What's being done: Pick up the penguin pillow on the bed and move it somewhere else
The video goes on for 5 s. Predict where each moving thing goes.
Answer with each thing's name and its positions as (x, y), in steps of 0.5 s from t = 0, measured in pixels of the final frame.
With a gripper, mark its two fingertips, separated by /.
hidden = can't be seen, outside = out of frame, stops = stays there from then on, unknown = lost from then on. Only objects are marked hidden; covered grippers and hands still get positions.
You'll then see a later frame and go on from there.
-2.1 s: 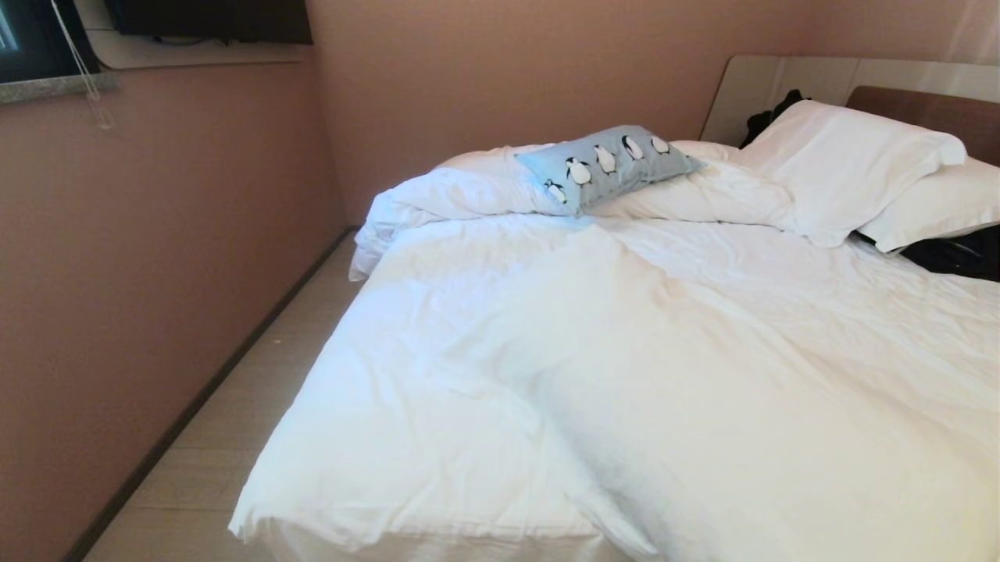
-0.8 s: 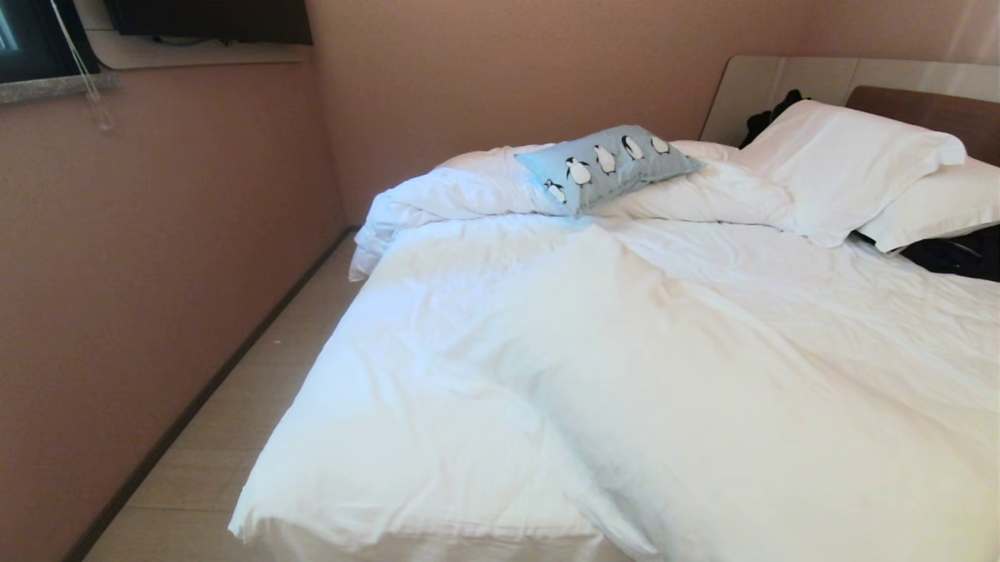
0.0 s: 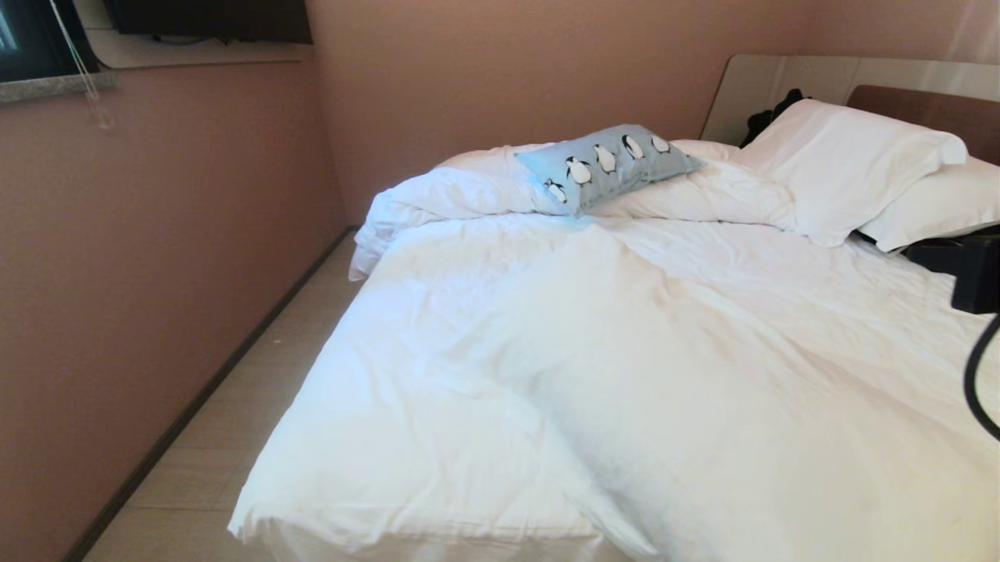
robot's right gripper: (898, 243)/(899, 243) (748, 289)/(749, 289) (729, 318)/(729, 318) (729, 306)/(752, 308) (741, 305)/(793, 314) (763, 336)/(818, 344) (747, 344)/(785, 345) (737, 360)/(762, 357) (720, 383)/(745, 375) (693, 412)/(722, 399) (671, 446)/(702, 430)

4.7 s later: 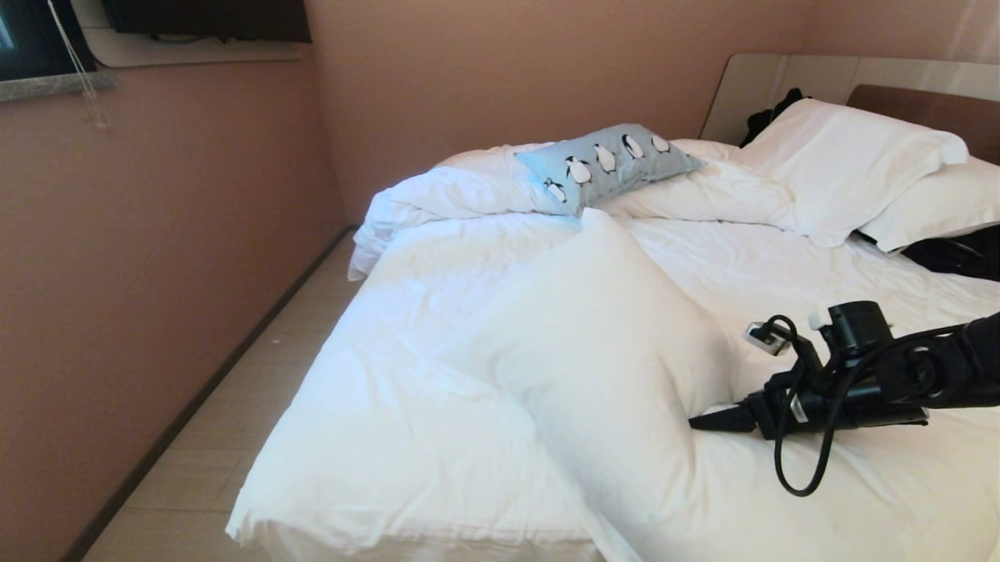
large white pillow: (706, 429) (701, 431) (696, 434) (696, 434) (697, 434) (701, 432) (712, 426) (728, 419) (745, 410) (763, 402) (780, 393)
robot's right gripper: (683, 424)/(713, 409) (666, 456)/(697, 440) (660, 480)/(692, 457) (658, 482)/(690, 455) (664, 476)/(685, 459) (667, 466)/(683, 453) (683, 398)/(693, 393) (713, 329)/(714, 329) (738, 280)/(739, 280) (768, 252)/(769, 252) (800, 225)/(800, 225)

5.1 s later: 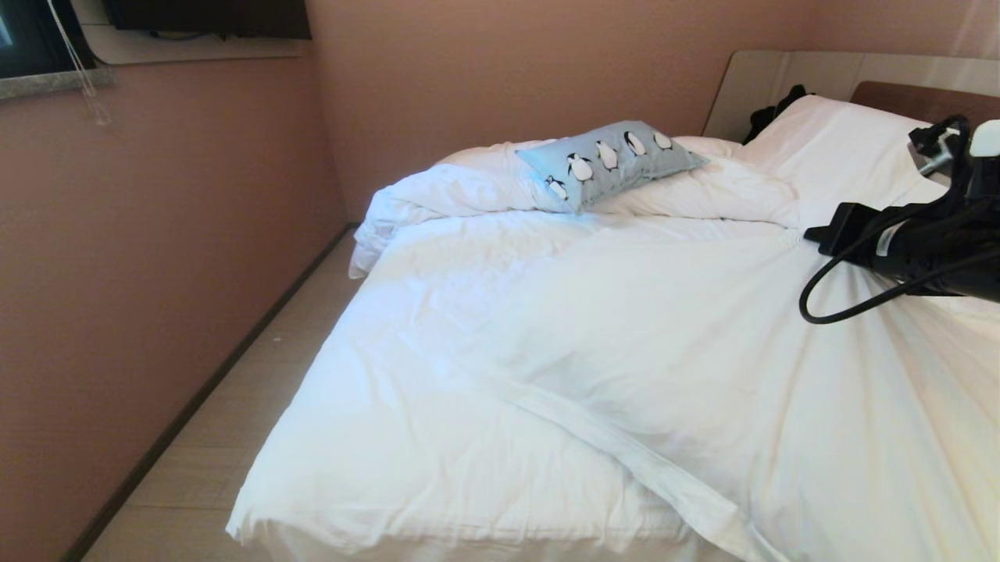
large white pillow: (784, 390) (803, 382) (814, 378) (820, 375) (822, 376) (821, 379) (819, 379) (813, 379) (804, 378) (800, 376) (813, 370)
robot's right gripper: (809, 218)/(809, 218) (842, 192)/(842, 192) (863, 175)/(863, 175) (868, 171)/(868, 172) (862, 176)/(862, 176) (851, 185)/(851, 185) (852, 183)/(853, 183) (854, 182)/(854, 182) (856, 181)/(857, 181) (863, 177)/(863, 178) (890, 167)/(891, 167)

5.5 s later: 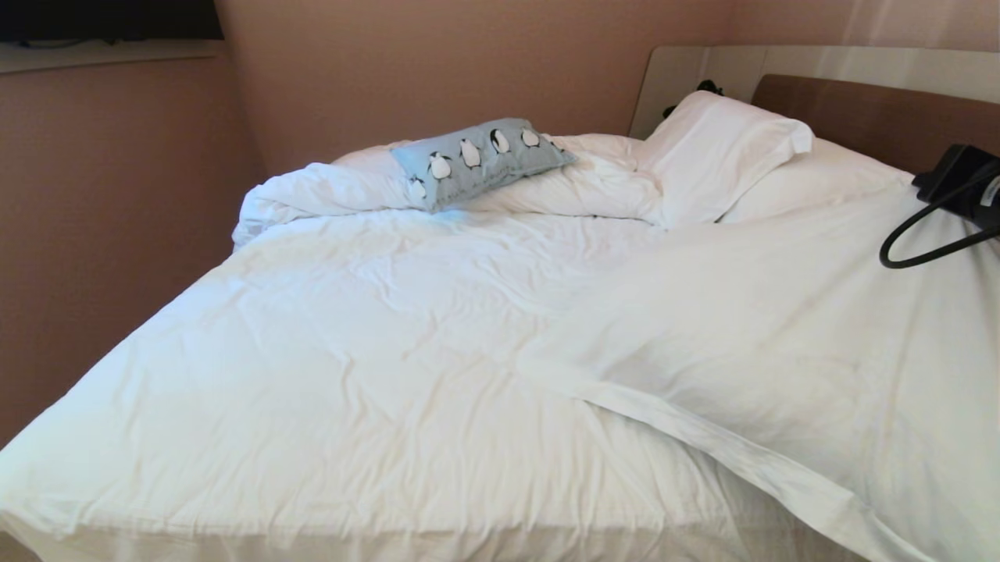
large white pillow: (828, 364) (833, 363) (836, 362) (826, 366) (828, 370) (830, 373) (822, 384) (814, 396) stops
robot's right gripper: (920, 160)/(921, 160) (952, 151)/(952, 151) (942, 167)/(943, 167) (933, 186)/(933, 186) (925, 195)/(925, 195) (925, 200)/(925, 200) (910, 216)/(910, 216) (888, 211)/(927, 225) (826, 226)/(891, 242) (731, 271)/(797, 278) (742, 274)/(777, 277)

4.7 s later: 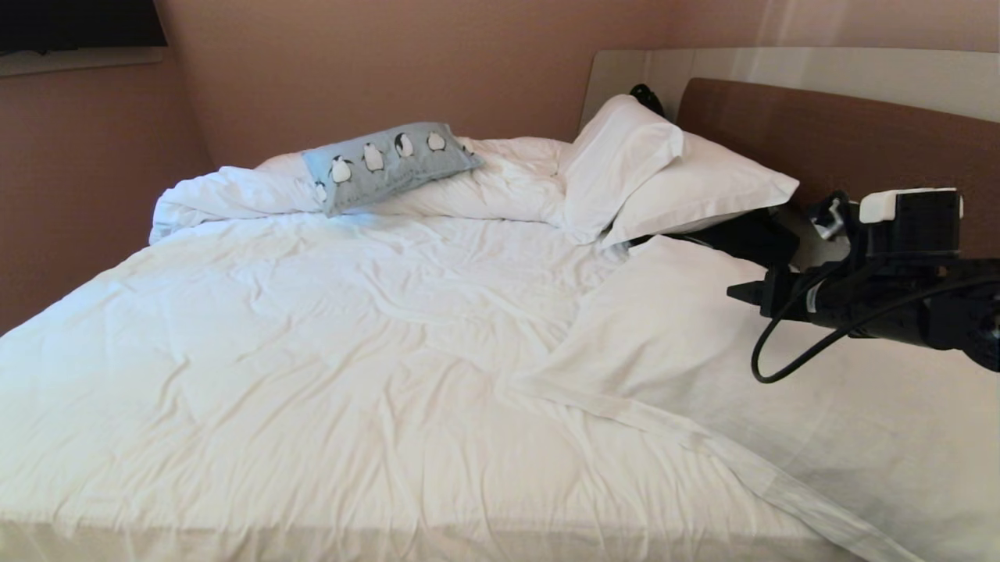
large white pillow: (812, 398) (812, 398) (812, 398) (812, 398) (812, 398) (812, 398) (812, 398) (825, 423) stops
robot's right gripper: (726, 279)/(782, 284) (760, 270)/(760, 270) (769, 244)/(769, 244) (721, 290)/(721, 290) (696, 284)/(697, 284) (709, 253)/(709, 253) (726, 232)/(726, 232) (737, 217)/(737, 217) (737, 217)/(738, 217) (719, 237)/(719, 237) (667, 272)/(695, 260)

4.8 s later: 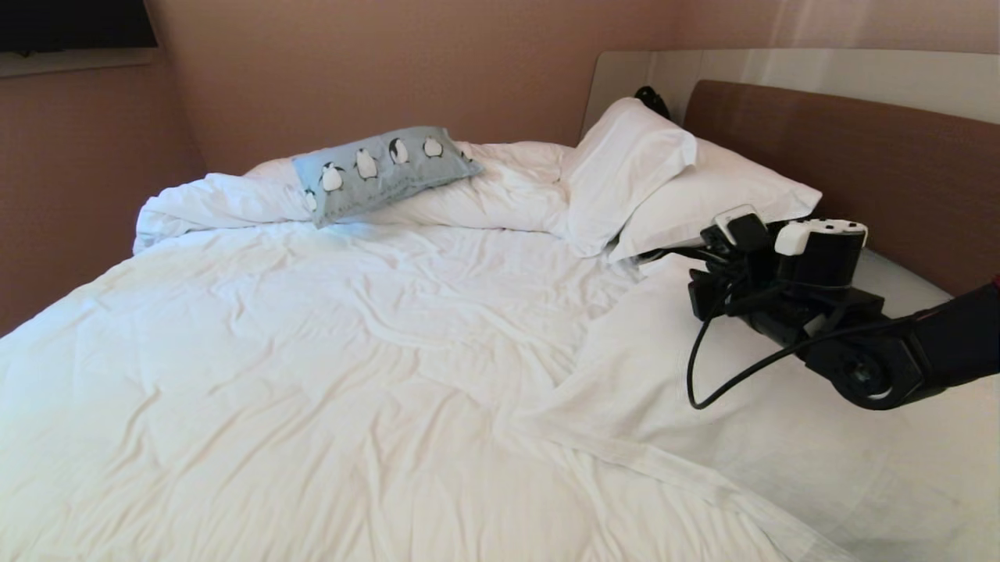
large white pillow: (827, 425) (827, 425) (827, 425) (826, 425) (825, 427) (824, 428) (823, 429) (823, 429) (825, 429) (834, 427) (852, 420)
robot's right gripper: (690, 260)/(702, 256) (640, 291)/(684, 270) (632, 307)/(688, 279) (632, 346)/(683, 310) (632, 360)/(680, 325) (627, 380)/(671, 347) (627, 394)/(669, 363) (630, 402)/(670, 370) (640, 389)/(664, 371) (659, 351)/(674, 341) (701, 295)/(705, 293)

